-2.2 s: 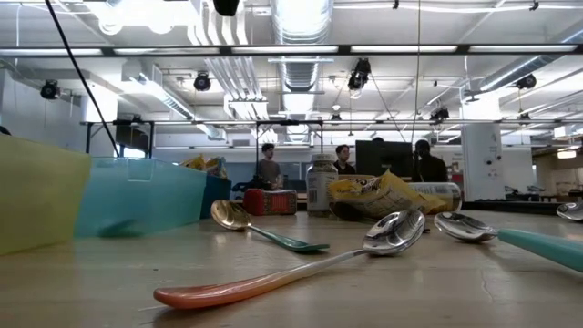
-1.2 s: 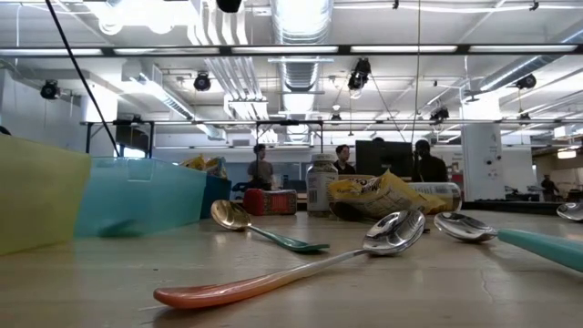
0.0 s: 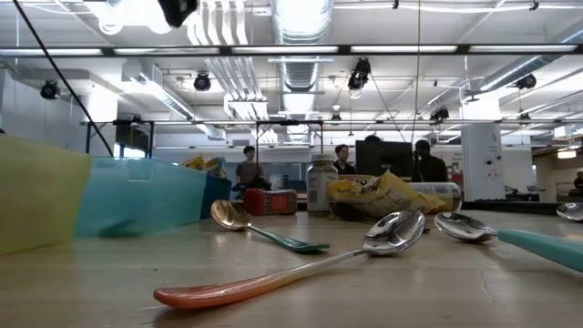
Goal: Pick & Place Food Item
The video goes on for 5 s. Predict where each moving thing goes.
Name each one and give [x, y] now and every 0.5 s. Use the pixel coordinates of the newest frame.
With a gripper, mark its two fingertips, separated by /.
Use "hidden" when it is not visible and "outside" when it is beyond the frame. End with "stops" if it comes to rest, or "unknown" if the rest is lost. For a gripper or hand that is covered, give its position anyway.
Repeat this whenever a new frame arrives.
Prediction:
long-handled spoon: hidden [107, 63] [89, 112] [80, 149] hidden hidden hidden hidden hidden [120, 226] [121, 226]
robot's left gripper: outside [109, 73]/[109, 71] [73, 130]/[71, 129] [45, 177]/[42, 177] [39, 205]/[37, 205] [20, 233]/[17, 233] [21, 234]/[17, 234] [5, 234]/[0, 234] [8, 234]/[1, 234] [14, 234]/outside [28, 228]/outside

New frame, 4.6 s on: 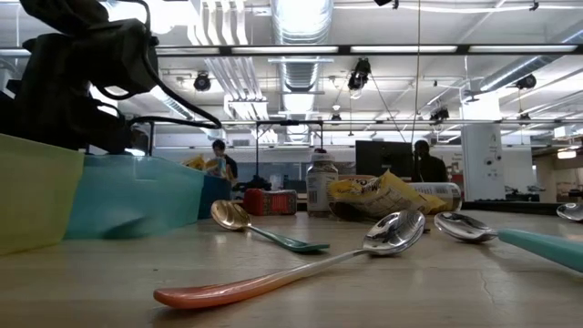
robot's left gripper: [15, 234]/outside [42, 218]/[7, 215] [134, 139]/[119, 127] [207, 47]/[199, 16] [212, 47]/[205, 16] [221, 46]/[221, 13] [230, 52]/[236, 22] [232, 56]/[239, 26] stops
robot's right gripper: outside outside [368, 48]/[391, 67] [476, 117]/[507, 119] [461, 136]/[482, 138] [418, 130]/[423, 132] [423, 149]/[424, 152] [427, 163]/[422, 166] [424, 185]/[417, 186] [425, 194]/[418, 196] [418, 183]/[415, 184]

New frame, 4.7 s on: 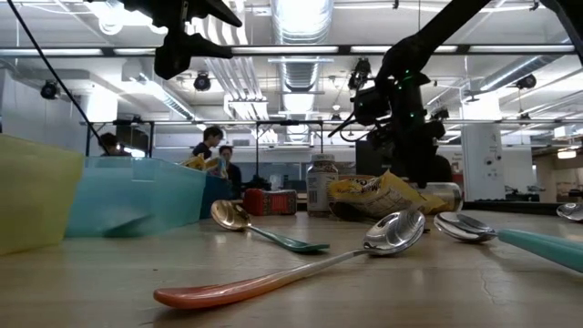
silver drink can: [431, 197] [433, 197] [436, 197] [437, 197] [438, 197] [441, 197] [438, 198] [441, 198] [425, 159] [407, 94] [388, 39]
robot's left gripper: [232, 56]/[240, 26] [232, 56]/[240, 26] [232, 56]/[240, 26] [232, 56]/[240, 26] [232, 56]/[240, 26] [232, 56]/[240, 26] [231, 55]/[239, 25] [231, 55]/[239, 25] [236, 50]/[242, 20] [254, 47]/[263, 17] [262, 43]/[270, 14]
robot's right gripper: [422, 191]/[417, 192] [419, 182]/[416, 184] [430, 185]/[426, 187] [435, 188]/[429, 191] [429, 192]/[422, 193] [465, 220]/[450, 216] [447, 215]/[433, 210] [448, 216]/[441, 213] [426, 169]/[428, 181] [392, 67]/[391, 100] [382, 28]/[376, 72]

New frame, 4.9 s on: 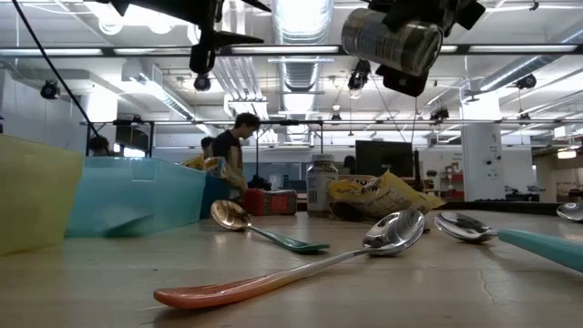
silver drink can: [392, 42] [374, 30] [357, 17] [310, 15] [288, 14] [282, 13] [279, 11] [283, 7] [285, 3] stops
robot's left gripper: [263, 41]/[270, 11] [254, 59]/[266, 27] [252, 62]/[266, 11] [249, 42]/outside [247, 29]/outside [248, 23]/outside [256, 42]/outside [262, 29]/outside [264, 22]/outside [271, 11]/outside [266, 7]/outside
robot's right gripper: [384, 27]/[378, 70] [370, 16]/[363, 68] outside/[339, 45] outside/[292, 44] outside/[264, 34] outside/[264, 40] outside/[259, 43] outside/[262, 31] outside/[272, 23] outside/[264, 7] outside/[263, 5]

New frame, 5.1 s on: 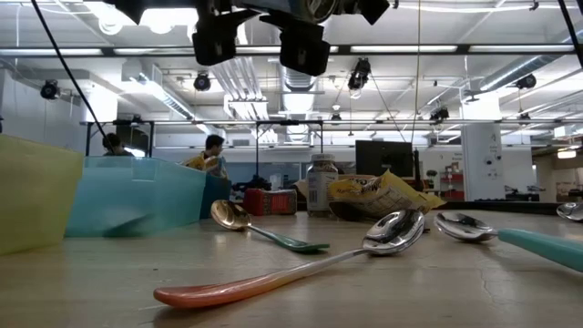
silver drink can: [282, 0] [281, 2] [277, 3] [274, 6] [267, 7] [236, 12] [157, 23] [56, 43] [1, 64] [3, 60] hidden
robot's left gripper: [261, 11]/outside [255, 36]/outside [258, 42]/outside [259, 33]/outside [256, 36]/outside [222, 38]/outside [149, 44]/outside [60, 33]/outside outside [16, 41]/outside outside
robot's right gripper: outside/[263, 6] outside/[264, 12] outside/[259, 17] outside/[255, 21] outside/[254, 34] outside/[269, 48] [278, 10]/[286, 73] [298, 37]/[311, 84] [328, 39]/[341, 79] [349, 63]/[361, 100] [360, 72]/[371, 110]

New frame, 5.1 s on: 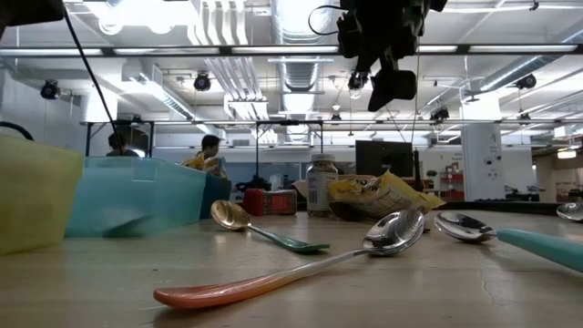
robot's left gripper: outside outside outside outside outside [36, 71]/outside [163, 41]/outside [187, 58]/[210, 13] [193, 67]/[218, 27] stops
robot's right gripper: [360, 72]/[371, 110] [360, 71]/[370, 109] [361, 72]/[369, 109] [361, 72]/[369, 109] [360, 81]/[368, 114] [367, 111]/[371, 121] [375, 142]/[374, 146] [390, 167]/[386, 164] [393, 178]/[382, 170] [393, 193]/[378, 181] [381, 191]/[376, 187]

